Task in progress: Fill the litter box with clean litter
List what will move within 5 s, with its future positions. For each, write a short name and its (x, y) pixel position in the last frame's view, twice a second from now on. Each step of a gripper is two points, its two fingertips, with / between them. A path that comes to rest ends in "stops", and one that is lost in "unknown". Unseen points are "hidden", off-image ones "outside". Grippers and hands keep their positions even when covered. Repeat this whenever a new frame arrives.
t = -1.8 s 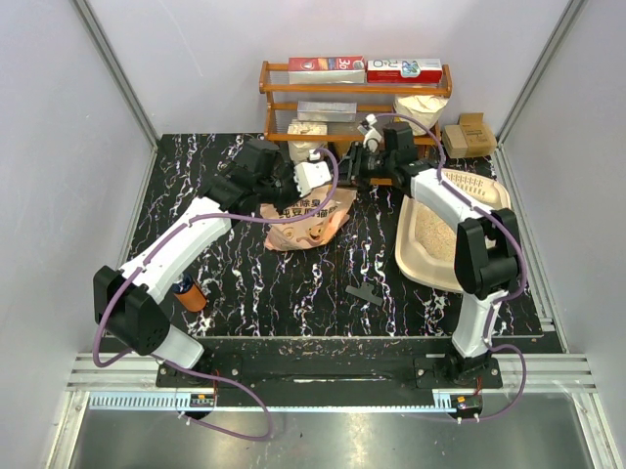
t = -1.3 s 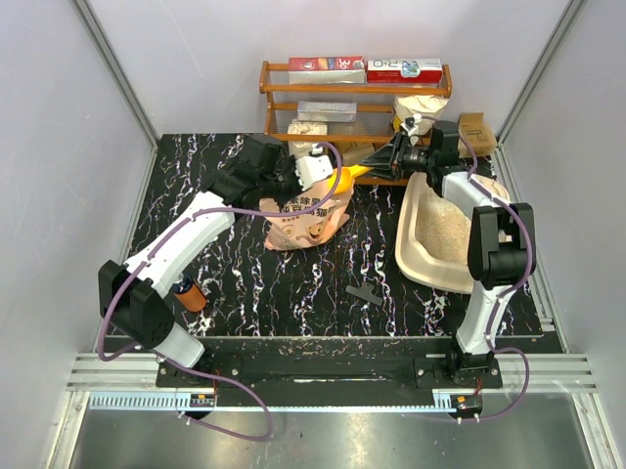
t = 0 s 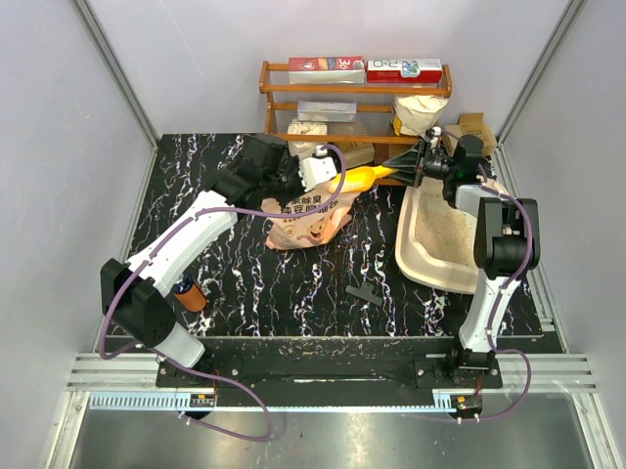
yellow plastic scoop: (364, 177) (382, 172) (423, 174) (462, 181) (480, 200) (465, 201) (377, 169) (346, 184) (339, 191) hidden hidden
robot's right gripper: (384, 166)/(383, 171) (404, 163)/(403, 168) (468, 158)/(466, 163) (488, 180)/(488, 185) (505, 205)/(510, 209) (487, 196)/(496, 195) (394, 157)/(398, 153) (344, 174)/(349, 170) (335, 184)/(341, 182) (326, 191)/(331, 191) (328, 190)/(331, 192)

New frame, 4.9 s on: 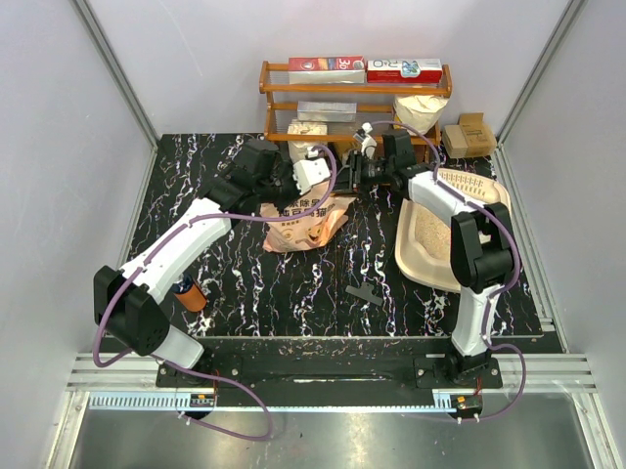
yellow plastic scoop: hidden (337, 191) (343, 184) (347, 181) (357, 180) (364, 179) (391, 171) (438, 171) (468, 185) (485, 206) (486, 222)
robot's right gripper: (326, 191)/(329, 193) (347, 179)/(349, 183) (357, 174)/(358, 178) (360, 168)/(361, 173) (379, 165)/(379, 170) (385, 167)/(385, 172) (414, 159)/(413, 165) (468, 164)/(466, 169) (503, 184)/(500, 190) (514, 201)/(515, 207) (506, 217)/(512, 220)

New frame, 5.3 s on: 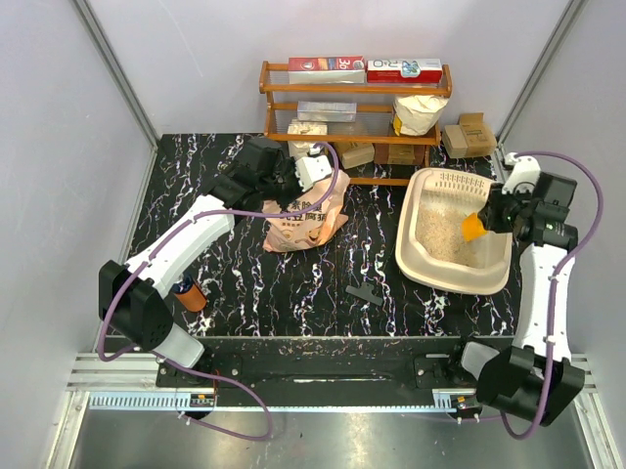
yellow plastic scoop: (476, 225) (464, 182) (363, 166) (342, 173) (353, 163) (345, 189) (335, 196) (333, 198) (328, 194) (334, 191) (343, 186)
robot's right gripper: (482, 214)/(490, 214) (469, 171)/(477, 169) (374, 145)/(378, 143) (349, 161)/(352, 157) (366, 155)/(370, 149) (350, 179)/(353, 174) (332, 186)/(338, 183) (323, 192)/(329, 191) (323, 191)/(325, 194) (351, 172)/(352, 177) (364, 172)/(364, 177)

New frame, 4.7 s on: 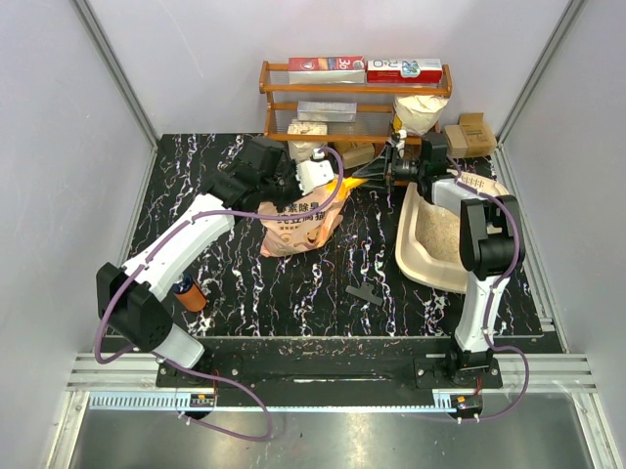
yellow plastic scoop: (338, 189) (345, 184) (360, 179) (387, 169) (438, 164) (465, 182) (491, 206) (486, 210) (424, 192) (351, 174) (345, 185)
robot's right gripper: (354, 177)/(354, 182) (368, 168)/(367, 174) (379, 167)/(379, 172) (406, 158)/(405, 164) (467, 160)/(465, 165) (498, 184)/(496, 189) (514, 203)/(517, 209) (507, 207)/(514, 210) (464, 168)/(471, 165) (359, 161)/(363, 157) (351, 182)/(354, 178)

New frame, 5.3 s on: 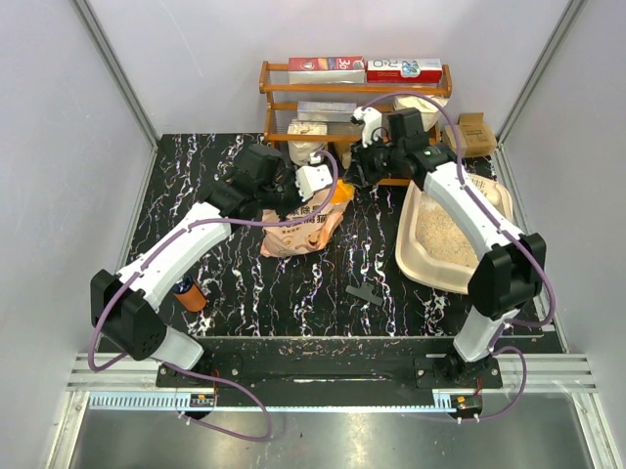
yellow plastic scoop: (341, 191) (332, 196) hidden hidden hidden hidden hidden (367, 186) (404, 183) (441, 180) (468, 195)
robot's left gripper: (307, 202)/(307, 202) (305, 202)/(305, 202) (304, 196)/(304, 196) (305, 198)/(305, 198) (304, 197)/(304, 197) (300, 193)/(300, 194) (300, 193)/(300, 193) (299, 193)/(299, 193) (301, 191)/(301, 191) stops
robot's right gripper: (345, 180)/(350, 176) (328, 183)/(333, 180) (324, 193)/(329, 191) (323, 205)/(328, 204) (318, 204)/(320, 207) (355, 178)/(355, 182) (370, 178)/(369, 183) (390, 174)/(389, 179) (430, 170)/(429, 175) (471, 176)/(469, 182) (497, 197)/(495, 202)

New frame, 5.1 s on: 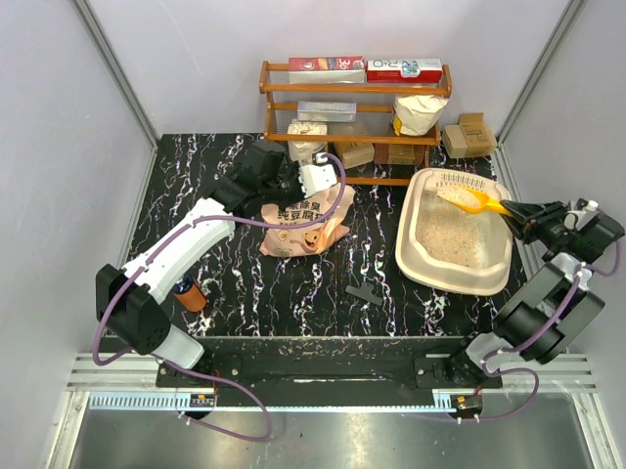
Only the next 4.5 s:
yellow plastic scoop: (473, 200) (486, 228) (476, 231) (415, 181) (358, 187) (339, 198) hidden hidden (326, 204) (335, 198)
robot's right gripper: (502, 202)/(500, 208) (509, 224)/(511, 230) (490, 219)/(497, 222) (432, 171)/(437, 168) (361, 175)/(363, 169) (341, 191)/(344, 188) (330, 199)/(336, 196) (322, 206)/(327, 204) (319, 203)/(322, 206) (352, 181)/(353, 186)

